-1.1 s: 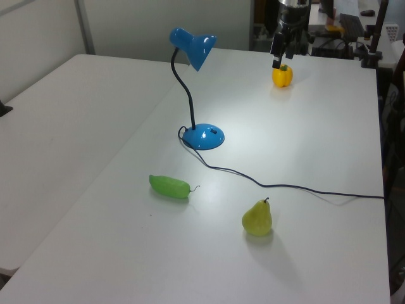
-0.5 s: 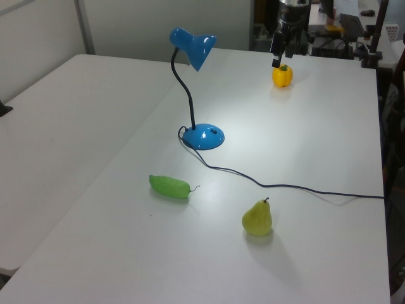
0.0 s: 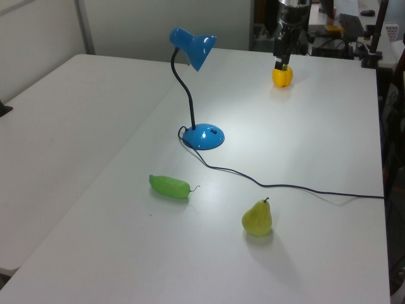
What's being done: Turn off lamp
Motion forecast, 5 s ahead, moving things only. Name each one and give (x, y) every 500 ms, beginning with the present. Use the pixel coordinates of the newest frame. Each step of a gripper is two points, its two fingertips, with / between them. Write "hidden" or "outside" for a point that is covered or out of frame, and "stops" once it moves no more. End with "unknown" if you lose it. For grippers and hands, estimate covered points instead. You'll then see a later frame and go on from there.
gripper: (286, 64)/(279, 69) (275, 68)/(274, 68) (256, 75)/(256, 75) (240, 91)/(240, 91) (223, 105)/(223, 105) (219, 117)/(219, 117) (218, 125)/(218, 125) (216, 129)/(216, 129) (216, 130)/(216, 130) stops

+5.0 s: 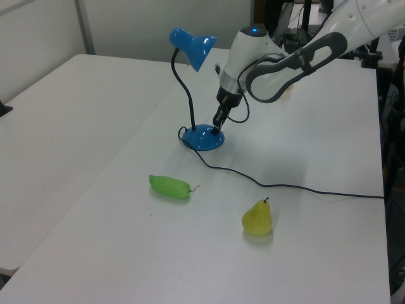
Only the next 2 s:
gripper: (216, 132)/(216, 133) (218, 134)/(218, 134) (227, 137)/(227, 137) (251, 111)/(251, 111) (281, 79)/(275, 86)

